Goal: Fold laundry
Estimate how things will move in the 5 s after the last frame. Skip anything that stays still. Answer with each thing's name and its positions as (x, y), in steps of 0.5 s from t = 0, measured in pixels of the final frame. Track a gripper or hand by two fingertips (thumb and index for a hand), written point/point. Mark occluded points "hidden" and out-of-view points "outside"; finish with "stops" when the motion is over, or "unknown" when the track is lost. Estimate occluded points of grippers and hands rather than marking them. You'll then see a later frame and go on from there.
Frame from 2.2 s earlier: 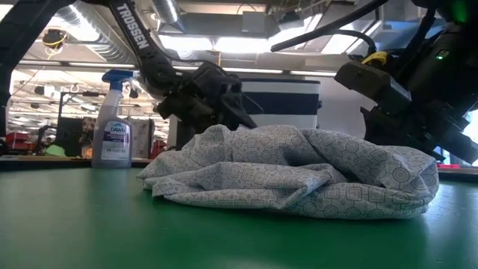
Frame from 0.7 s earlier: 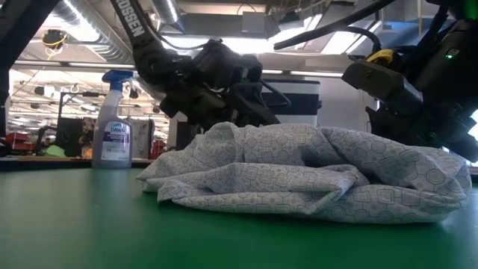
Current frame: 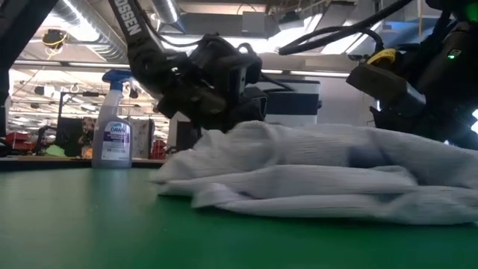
gray patterned garment: (336, 175) (377, 148) (364, 147) (352, 146) (350, 149) (352, 148) (354, 149) stops
robot's left gripper: (283, 171)/(284, 166) (329, 100)/(330, 95) (321, 85)/(323, 82) (315, 110)/(317, 107) (306, 129)/(313, 122) (290, 124)/(295, 115) (254, 102)/(260, 95) (251, 96)/(257, 89) (259, 78)/(264, 70) (263, 76)/(270, 67) (228, 26)/(233, 18)
robot's right gripper: (361, 178)/(366, 180) (379, 110)/(382, 110) (377, 86)/(379, 86) (360, 111)/(362, 111) (361, 138)/(368, 135) (343, 96)/(354, 97) (311, 132)/(322, 136) (312, 139)/(322, 140) (311, 131)/(319, 133) (322, 165)/(329, 164) (305, 86)/(311, 91)

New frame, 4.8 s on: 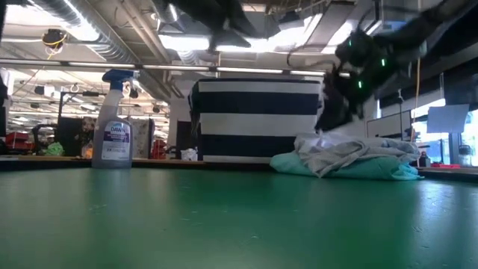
blue striped shirt: hidden hidden hidden hidden hidden hidden (235, 84) (252, 60) (300, 52) (388, 78) (369, 85)
human hand: outside outside outside outside (279, 46)/(266, 27) (283, 26)/(267, 13) outside outside outside outside outside
robot's left gripper: (252, 46)/(258, 36) (201, 28)/(205, 22) (185, 42)/(190, 38) (183, 44)/(188, 40) (183, 44)/(188, 40) (183, 44)/(188, 40) (182, 45)/(187, 42) (183, 42)/(189, 39) (198, 12)/(203, 8) outside outside
robot's right gripper: (314, 128)/(321, 131) (285, 42)/(292, 49) (242, 51)/(250, 55) (227, 91)/(235, 95) (223, 101)/(230, 104) (224, 104)/(225, 104) (236, 45)/(236, 45) outside outside outside outside

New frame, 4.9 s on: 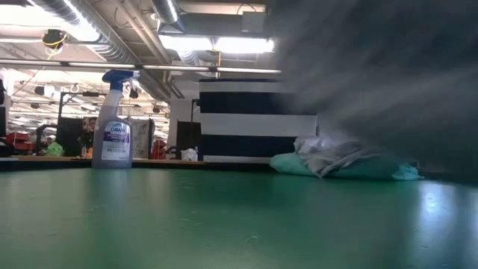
blue striped shirt: (388, 78) (294, 110) (222, 139) (235, 159) (235, 159) (235, 159) (225, 141) (218, 121) (208, 117) stops
robot's left gripper: outside outside (158, 5)/outside (185, 33)/(191, 19) (174, 89)/(172, 78) (177, 157)/(167, 158) (194, 69)/(194, 69) outside outside outside outside
robot's right gripper: outside outside (201, 23)/(202, 25) (281, 6)/(276, 21) (316, 85)/(313, 94) (313, 110)/(312, 118) (303, 77)/(300, 87) outside/(274, 1) (231, 56)/(237, 65) (213, 90)/(221, 93) (205, 98)/(223, 103)

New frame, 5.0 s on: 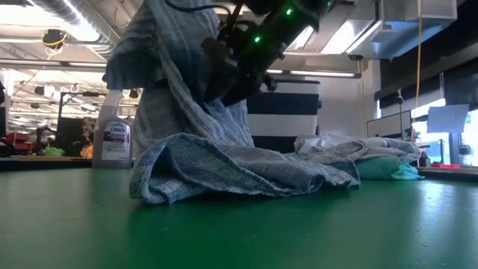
blue striped shirt: (208, 117) (205, 117) (230, 105) (229, 98) (227, 91) (226, 84) (228, 81) (226, 78) (237, 125) (239, 134) (239, 161)
robot's left gripper: outside outside outside outside outside outside outside outside outside outside (137, 13)/(137, 13)
robot's right gripper: (205, 98)/(223, 103) (208, 99)/(215, 99) outside outside outside outside outside outside outside outside (323, 39)/(323, 39)

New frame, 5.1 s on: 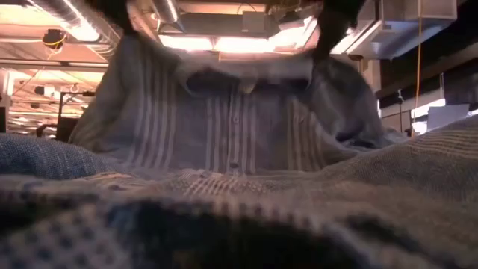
blue striped shirt: (239, 168) (239, 179) (242, 189) (243, 193) (243, 195) (241, 192) (239, 186) stops
robot's left gripper: (133, 36)/(133, 36) (127, 82)/(127, 82) (137, 96)/(138, 98) (133, 75)/(133, 69) outside outside (61, 36)/(56, 19) (157, 83)/(159, 80) (184, 156)/(184, 155) (196, 154)/(197, 155) (198, 137)/(200, 137)
robot's right gripper: (315, 60)/(316, 60) (294, 101)/(296, 101) (288, 90)/(299, 92) (319, 44)/(313, 61) outside/(438, 166) outside (443, 122)/(417, 128) (310, 103)/(313, 110) (306, 147)/(312, 148) (319, 181)/(324, 181) (318, 180)/(324, 182)

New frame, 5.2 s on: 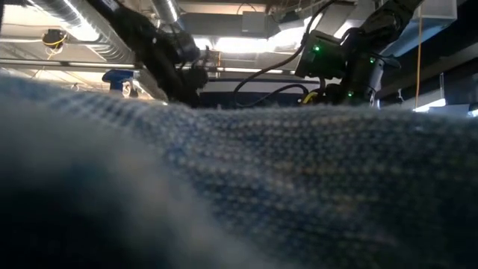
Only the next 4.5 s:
robot's left gripper: (204, 126)/(206, 126) (166, 159)/(166, 158) (148, 182)/(149, 181) (155, 180)/(156, 179) (155, 180)/(156, 179) (152, 177)/(153, 176) (125, 162)/(124, 161) (154, 126)/(154, 125) stops
robot's right gripper: (318, 180)/(325, 182) (285, 150)/(288, 148) (258, 157)/(267, 157) (265, 146)/(276, 139) (257, 124)/(265, 124) (297, 176)/(294, 179) (294, 129)/(292, 129) (380, 97)/(387, 105) (410, 147)/(431, 153) (388, 161)/(408, 168)

